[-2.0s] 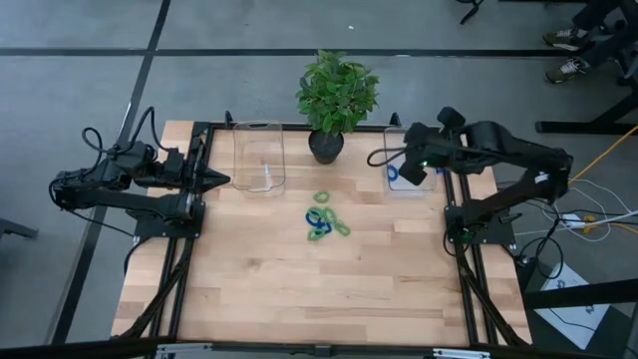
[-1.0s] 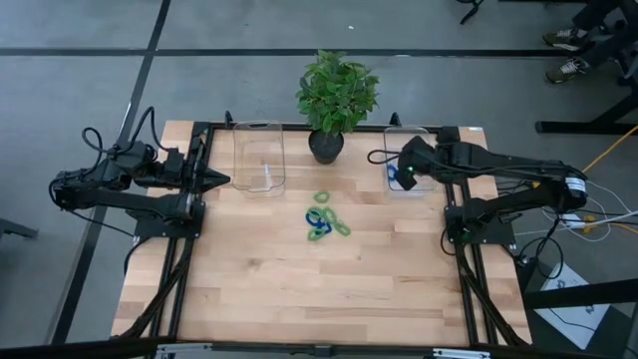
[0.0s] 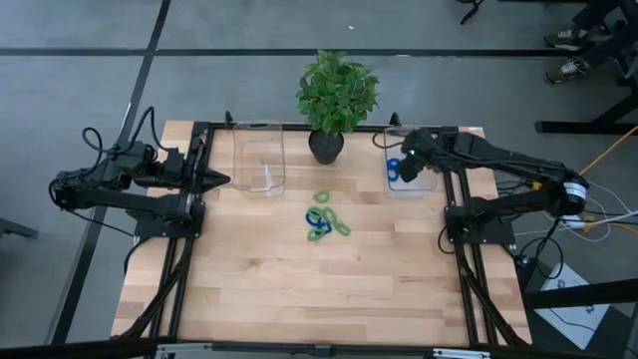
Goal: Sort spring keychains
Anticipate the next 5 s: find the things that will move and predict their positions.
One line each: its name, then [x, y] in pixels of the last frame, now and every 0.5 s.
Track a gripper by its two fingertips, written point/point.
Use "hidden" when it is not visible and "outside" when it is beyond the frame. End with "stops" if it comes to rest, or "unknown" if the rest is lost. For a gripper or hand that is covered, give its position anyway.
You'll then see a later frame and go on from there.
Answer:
robot's right gripper: [413, 156]/[424, 149] [427, 151]/[439, 145] [441, 152]/[453, 146] [446, 156]/[457, 153] [445, 163]/[454, 165] [443, 159]/[450, 165] [438, 158]/[442, 167] [446, 162]/[449, 170] [448, 161]/[453, 168] [443, 164]/[448, 171] [441, 164]/[447, 170]

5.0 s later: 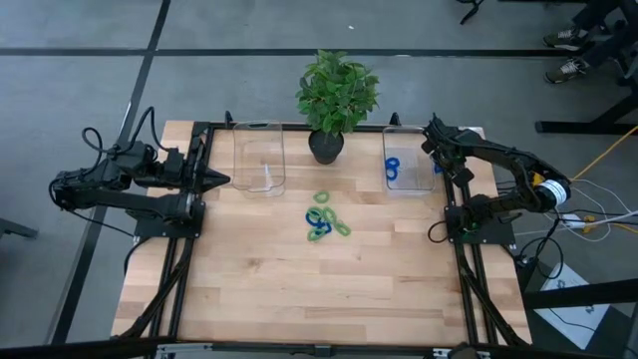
clear plastic container: [409, 161] [408, 161] [399, 159] [397, 159] [396, 159] [382, 159] stops
blue spring keychain: [391, 173] [390, 173] [381, 171] [379, 171] [378, 171] [365, 169] stops
blue spring keychain: [392, 163] [391, 163] [383, 161] [381, 161] [380, 161] [369, 160] stops
robot's right gripper: [441, 164]/[447, 170] [438, 165]/[444, 171] [426, 162]/[432, 168] [432, 155]/[437, 163] [438, 169]/[444, 176] [426, 168]/[433, 173] [436, 170]/[442, 175] [437, 168]/[443, 174] [436, 171]/[441, 178] [432, 170]/[436, 177] [418, 169]/[424, 175]

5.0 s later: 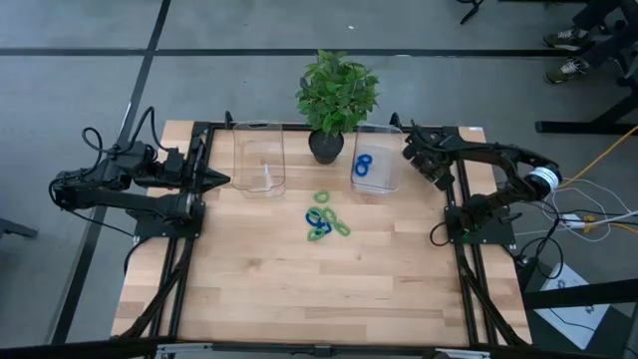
clear plastic container: [378, 159] [357, 168] stops
blue spring keychain: [361, 169] [345, 174] stops
blue spring keychain: [365, 160] [352, 167] stops
robot's right gripper: [418, 169]/[424, 175] [418, 166]/[426, 167] [429, 167]/[437, 165] [432, 167]/[441, 165] [431, 161]/[440, 161] [427, 165]/[435, 167] [423, 167]/[430, 168] [417, 167]/[418, 167] [417, 163]/[418, 163] [413, 161]/[414, 161] [417, 149]/[417, 150]

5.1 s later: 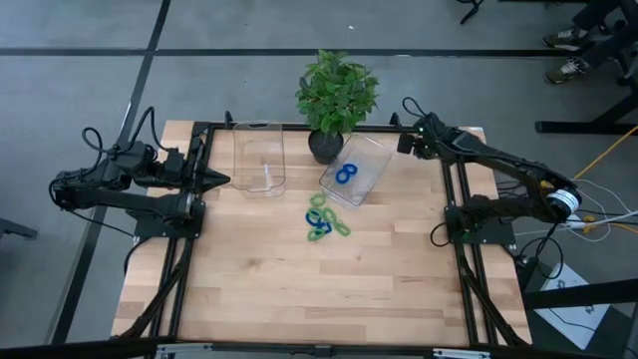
blue spring keychain: hidden hidden hidden [399, 138] [378, 156] [360, 174] [353, 186] [354, 181] [355, 175] [346, 180] [337, 186]
robot's right gripper: [417, 147]/[418, 147] [419, 132]/[420, 132] [417, 127]/[418, 127] [398, 135]/[398, 135] [381, 154]/[381, 154] [357, 175]/[358, 174] [351, 187]/[352, 186] [353, 180]/[353, 180] [356, 173]/[357, 171] [356, 170]/[360, 165] [350, 193]/[352, 184]

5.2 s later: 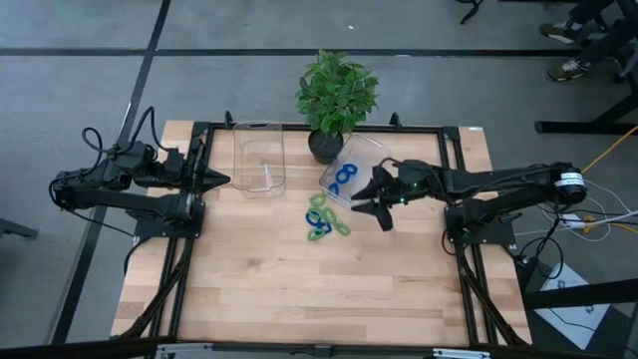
clear plastic container: [355, 171] [355, 171] [355, 171] [355, 171] [355, 170] [360, 163] [365, 160] [374, 150] stops
blue spring keychain: [342, 177] [342, 177] [342, 177] [342, 177] [342, 176] [348, 168] [352, 164] [360, 157] stops
blue spring keychain: [350, 170] [350, 170] [350, 170] [350, 170] [350, 169] [355, 162] [360, 158] [367, 150] stops
blue spring keychain: [334, 188] [334, 188] [334, 188] [334, 188] [334, 188] [338, 180] [342, 175] [351, 170] stops
robot's right gripper: [351, 206]/[351, 196] [353, 225]/[351, 214] [349, 238]/[347, 226] [331, 250]/[329, 239] [326, 248]/[325, 237] [325, 230]/[325, 220] [328, 224]/[328, 214] [334, 214]/[337, 204] [324, 228]/[324, 217] stops

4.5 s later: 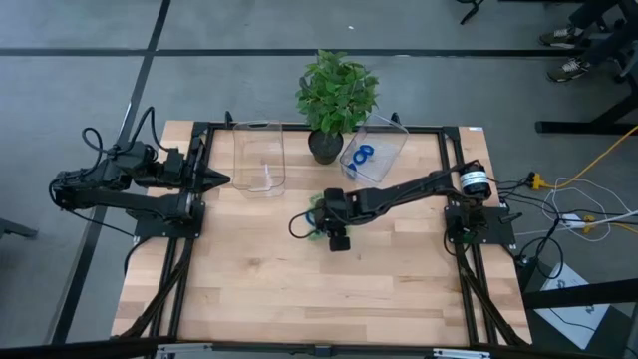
blue spring keychain: hidden [323, 227] [324, 228] [324, 228] [325, 228] [318, 226] [305, 219] [310, 216] [324, 214] [338, 212] [359, 203]
robot's right gripper: [325, 227]/[324, 217] [324, 225]/[323, 215] [324, 228]/[323, 218] [325, 229]/[325, 225] [328, 230]/[328, 229] [320, 223]/[320, 222] [302, 211]/[302, 210] [309, 209]/[309, 208] [320, 210]/[320, 209] [334, 208]/[334, 207] [363, 194]/[363, 193]

